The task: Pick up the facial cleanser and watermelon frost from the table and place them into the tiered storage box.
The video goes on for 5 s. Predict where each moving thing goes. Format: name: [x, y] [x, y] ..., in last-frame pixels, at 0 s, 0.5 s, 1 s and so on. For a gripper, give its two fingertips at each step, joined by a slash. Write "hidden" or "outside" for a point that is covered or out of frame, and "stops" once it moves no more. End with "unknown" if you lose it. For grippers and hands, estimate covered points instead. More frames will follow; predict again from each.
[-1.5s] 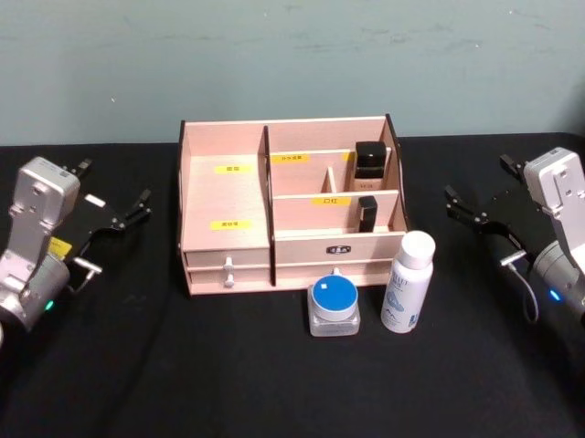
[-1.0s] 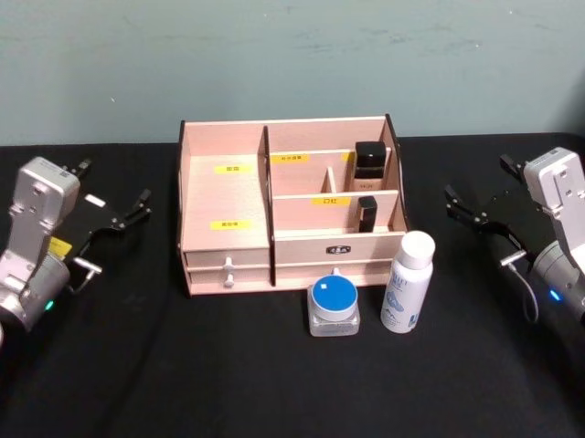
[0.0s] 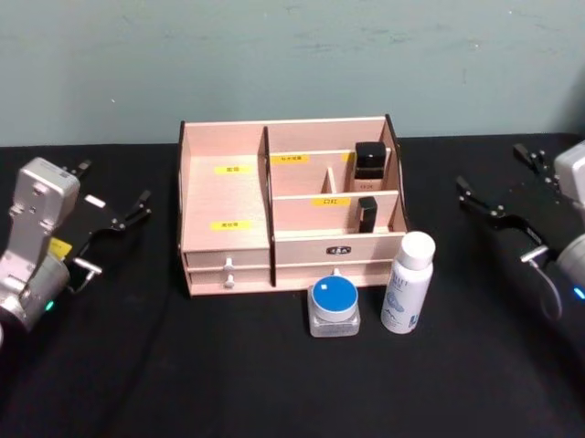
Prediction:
robot's right gripper: [462, 183]/[516, 152] [458, 208]/[514, 167] [445, 279]/[497, 235] [429, 305]/[476, 264] [409, 307]/[453, 268] [393, 299]/[435, 261] [384, 297]/[426, 259] [381, 295]/[423, 258] [380, 295]/[421, 258] [387, 287]/[413, 264] [387, 286]/[413, 264]

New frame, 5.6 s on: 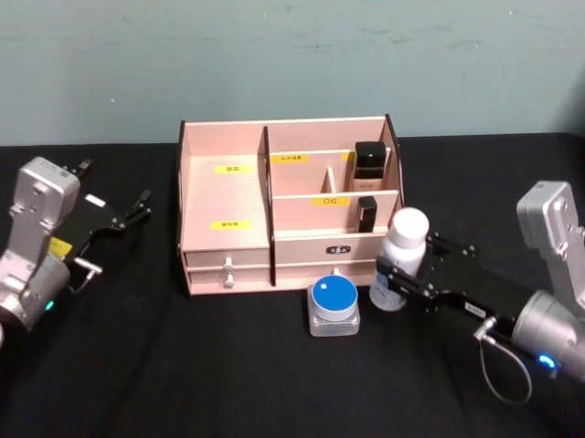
white facial cleanser bottle: [399, 260] [359, 188] [332, 152] [318, 140] [314, 140] [312, 149] [311, 158] [314, 164] stops
robot's right gripper: [385, 265]/[410, 242] [343, 192]/[370, 167] [314, 153]/[341, 130] [302, 141]/[329, 121] [293, 137]/[320, 117] [292, 147]/[318, 128] [296, 159]/[321, 142] [290, 164]/[330, 136] [300, 143]/[346, 108] [334, 243]/[378, 201] [345, 320]/[387, 279]

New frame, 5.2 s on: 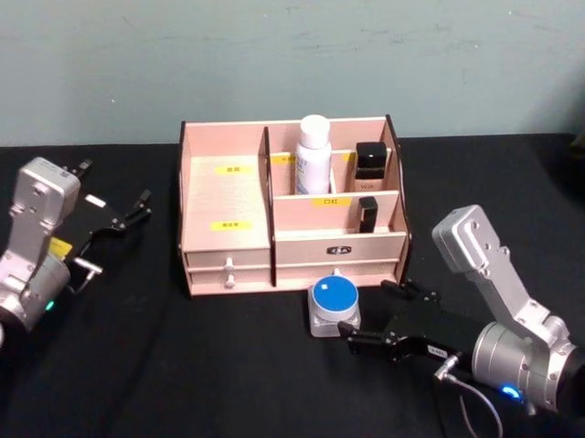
clear jar with blue lid: [334, 307] [334, 307] [334, 307] [332, 308] [330, 309] [329, 309] [319, 300] [278, 256] [241, 213] [231, 198] [227, 189]
robot's right gripper: [345, 327]/[387, 287] [330, 327]/[370, 287] [318, 322]/[357, 282] [314, 321]/[353, 281] [316, 318]/[351, 283] [320, 314]/[347, 286] [313, 309]/[340, 279] [273, 271]/[300, 237] [227, 217]/[255, 185] [224, 188]/[253, 160] [218, 180]/[247, 154]

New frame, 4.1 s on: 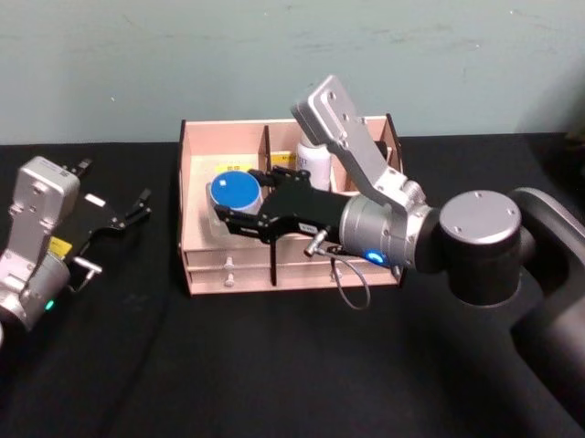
clear jar with blue lid: [234, 204] [230, 196] [226, 188] stops
robot's right gripper: [225, 212]/[253, 181] [224, 182]/[253, 155] [216, 182]/[244, 156] [215, 189]/[242, 162] [212, 193]/[249, 158] [212, 173]/[253, 133] [258, 166]/[304, 124] [375, 133]/[434, 106] [448, 126]/[509, 113] stops

